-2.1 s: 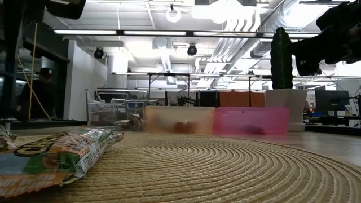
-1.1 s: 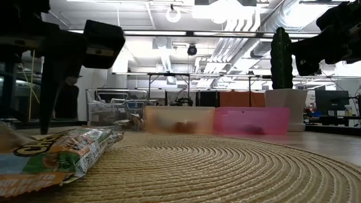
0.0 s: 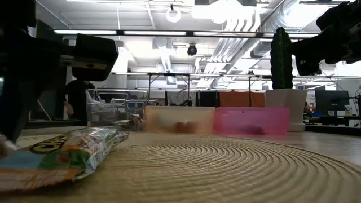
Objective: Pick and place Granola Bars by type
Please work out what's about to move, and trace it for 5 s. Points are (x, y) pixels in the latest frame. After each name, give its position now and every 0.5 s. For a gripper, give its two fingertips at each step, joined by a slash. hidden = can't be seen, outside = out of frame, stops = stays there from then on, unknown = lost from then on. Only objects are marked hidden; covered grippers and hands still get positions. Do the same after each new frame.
silver and blue granola bar: (1, 145) hidden hidden hidden hidden hidden (130, 41) (125, 73) (120, 91) (119, 99) (115, 110)
robot's left gripper: (15, 151)/outside (62, 37)/(42, 33) outside outside outside outside (129, 46)/(132, 45) (127, 75)/(130, 75) (116, 94)/(120, 94) (115, 100)/(119, 100) (118, 100)/(122, 101)

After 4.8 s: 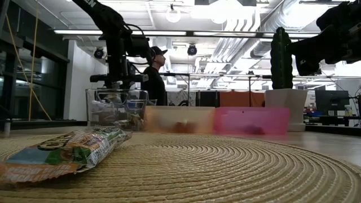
silver and blue granola bar: (118, 100) (111, 122) stops
robot's left gripper: (116, 100)/(119, 100) (116, 100)/(125, 101) (126, 92)/(136, 90) (137, 55)/(145, 47) (149, 11)/outside outside outside outside outside (100, 23)/outside (92, 66)/(132, 58)

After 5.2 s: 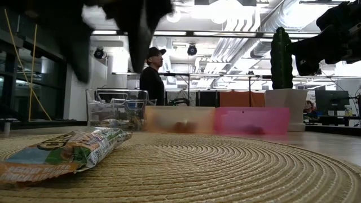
green and orange granola bar: (70, 153) (70, 153) (69, 153) (69, 153) (67, 153) (63, 148) (61, 134) (110, 80) (176, 11) hidden hidden
robot's left gripper: (85, 82)/(126, 77) (74, 111)/(115, 113) (84, 131)/(126, 132) (89, 134)/(131, 136) (84, 145)/(126, 148) (92, 147)/(112, 148) (90, 138)/(108, 139) (103, 131)/(121, 131) (170, 52)/(186, 45) outside outside

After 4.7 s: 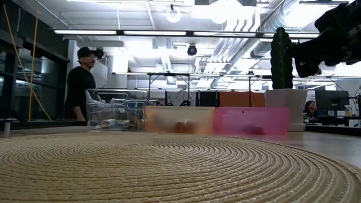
green and orange granola bar: hidden hidden hidden (125, 24) (127, 74) (122, 107) (120, 114) (120, 116) (120, 118) stops
robot's left gripper: outside outside outside (123, 19)/(128, 19) (125, 70)/(130, 70) (119, 101)/(125, 101) (117, 107)/(123, 106) (117, 107)/(125, 106) (123, 101)/(136, 97) (164, 55)/(168, 48) outside

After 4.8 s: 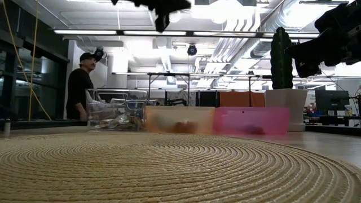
robot's left gripper: (184, 14)/(184, 12) outside outside (104, 8)/(104, 8) (98, 13)/(98, 13) (94, 19)/(94, 19) (90, 25)/(90, 25) (84, 52)/(84, 52) (84, 47)/(84, 47) stops

